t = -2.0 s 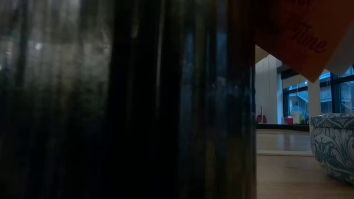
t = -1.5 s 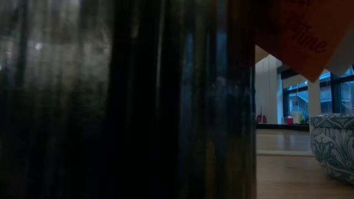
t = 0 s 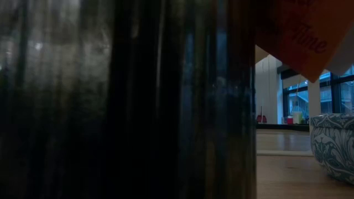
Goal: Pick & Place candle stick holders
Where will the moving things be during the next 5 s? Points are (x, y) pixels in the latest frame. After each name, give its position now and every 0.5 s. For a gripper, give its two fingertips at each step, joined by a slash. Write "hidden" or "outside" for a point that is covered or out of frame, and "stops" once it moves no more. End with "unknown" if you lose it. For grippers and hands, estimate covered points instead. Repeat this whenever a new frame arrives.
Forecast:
black robot gripper: outside outside outside outside outside outside outside outside (336, 88)/(353, 88) (333, 118)/(353, 119) (326, 132)/(352, 134)

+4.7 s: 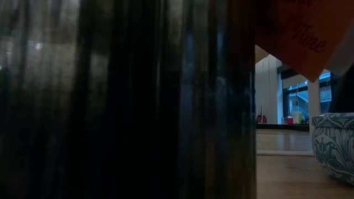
black robot gripper: (330, 128)/(353, 130) (324, 134)/(352, 136) (339, 134)/(352, 136) (348, 130)/(353, 133) outside outside outside outside outside outside outside

